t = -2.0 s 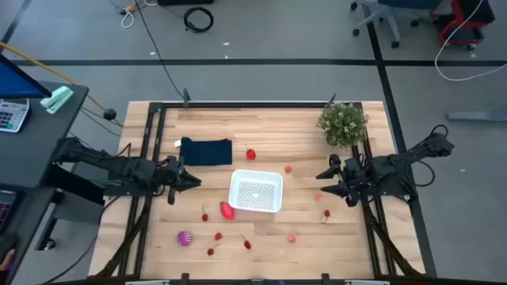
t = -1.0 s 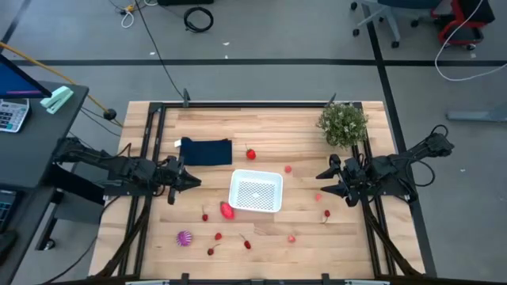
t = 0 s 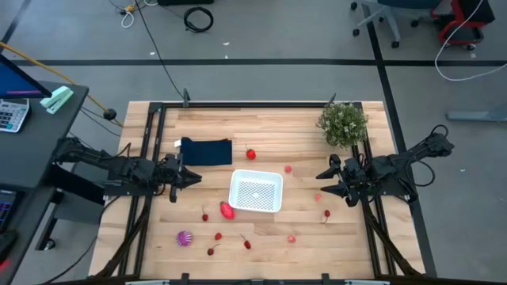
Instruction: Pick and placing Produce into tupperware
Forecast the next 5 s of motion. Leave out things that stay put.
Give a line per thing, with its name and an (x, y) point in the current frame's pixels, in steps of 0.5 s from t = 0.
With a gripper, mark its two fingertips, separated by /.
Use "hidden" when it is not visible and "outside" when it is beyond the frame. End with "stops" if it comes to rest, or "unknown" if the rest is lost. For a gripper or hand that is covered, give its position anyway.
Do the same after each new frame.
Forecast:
robot's left gripper: (202, 178)/(202, 180) (202, 178)/(202, 180) (201, 172)/(201, 174) (201, 170)/(201, 174) (194, 136)/(197, 142) (210, 119)/(216, 124) (234, 133)/(239, 137) (244, 141)/(249, 145) (247, 145)/(252, 150) (246, 144)/(250, 148) (249, 146)/(250, 146)
robot's right gripper: (321, 189)/(316, 178) (320, 190)/(315, 179) (318, 189)/(315, 177) (317, 186)/(314, 174) (316, 170)/(317, 158) (320, 165)/(322, 152) stops

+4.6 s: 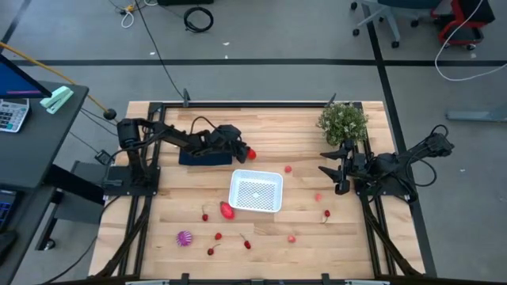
red strawberry: (251, 154) (256, 152) (258, 156) (246, 185) (243, 192) stops
small pink fruit: (288, 169) (288, 169) (288, 169) (288, 169) (288, 169) (288, 169) (288, 169) (288, 169) (288, 169) hidden (290, 155)
robot's left gripper: (247, 144)/(250, 147) (252, 144)/(252, 144) (259, 152)/(259, 152) (248, 181)/(248, 181) (250, 182)/(251, 184) (263, 167)/(265, 176) (260, 130)/(262, 139) (220, 113)/(224, 120) (212, 102)/(216, 109) stops
robot's right gripper: (318, 167)/(320, 154) (318, 167)/(320, 154) (318, 167)/(320, 155) (318, 167)/(320, 155) (318, 167)/(319, 155) (316, 169)/(317, 157) (300, 168)/(302, 156) (291, 174)/(296, 164) (285, 172)/(291, 164) (285, 170)/(290, 164) (288, 162)/(290, 160)

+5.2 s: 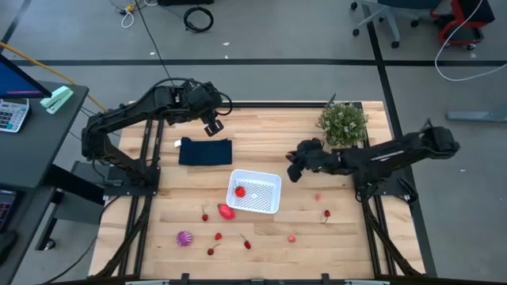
small pink fruit: (290, 155) hidden hidden hidden (260, 198) stops
small pink fruit: (318, 196) (318, 196) (318, 196) (318, 196) (318, 196) hidden hidden hidden hidden (287, 168) (258, 184)
robot's right gripper: (285, 155)/(287, 153) (266, 187)/(266, 182) (255, 197)/(255, 193) (255, 195)/(256, 188) (276, 190)/(278, 181) (314, 198)/(319, 191) (316, 201)/(321, 197) (315, 198)/(320, 193) (311, 193)/(312, 191) (276, 175)/(277, 171) (256, 192)/(257, 188)

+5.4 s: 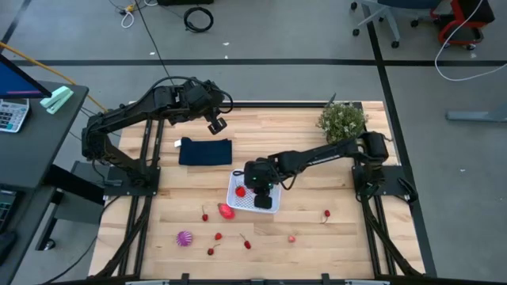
dark red cherry: (327, 214) (327, 214) hidden hidden hidden hidden hidden hidden hidden (257, 196) (257, 196)
robot's right gripper: (254, 192)/(254, 188) (265, 190)/(266, 182) (280, 192)/(282, 184) (316, 219)/(318, 211) (326, 218)/(328, 210) (327, 216)/(330, 208) (326, 215)/(328, 210) (292, 175)/(296, 171) (261, 182)/(262, 177) (256, 191)/(255, 186) (254, 193)/(253, 185)

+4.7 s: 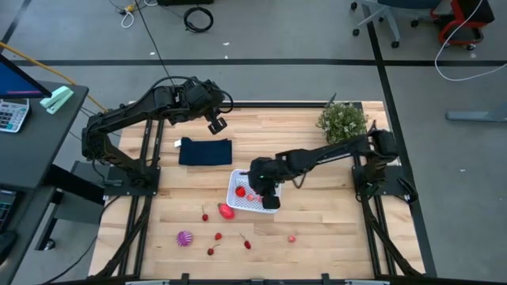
small pink fruit: (261, 199) (262, 198) (263, 198) (263, 198) (263, 198) (263, 198) (264, 197) (265, 197) (265, 197) (271, 196) (271, 196)
large red oval fruit: (226, 211) (226, 211) (226, 211) (226, 211) (226, 211) (226, 212) (227, 212) (227, 216) (227, 217) (236, 218) (258, 191)
robot's left gripper: (216, 100)/(219, 105) (216, 100)/(219, 105) (194, 124)/(198, 129) (194, 173)/(195, 178) (210, 189)/(210, 193) (219, 200)/(218, 210) (227, 201)/(224, 214) (229, 210)/(225, 223) (230, 212)/(227, 223) (237, 211)/(234, 224) (257, 182)/(254, 195)
robot's right gripper: (257, 195)/(256, 189) (255, 183)/(254, 174) (282, 167)/(285, 159) (298, 176)/(302, 168) stops

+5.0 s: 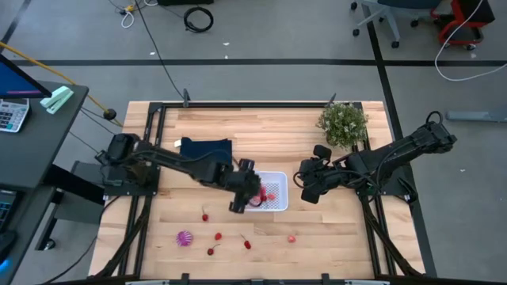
robot's left gripper: (257, 182)/(254, 195) (258, 184)/(255, 196) (214, 193)/(215, 205) (206, 192)/(209, 205) (189, 207)/(193, 218) (179, 245)/(187, 250) (201, 272)/(206, 280) (193, 268)/(199, 275) (172, 258)/(179, 264) (171, 237)/(182, 246) (178, 234)/(190, 244)

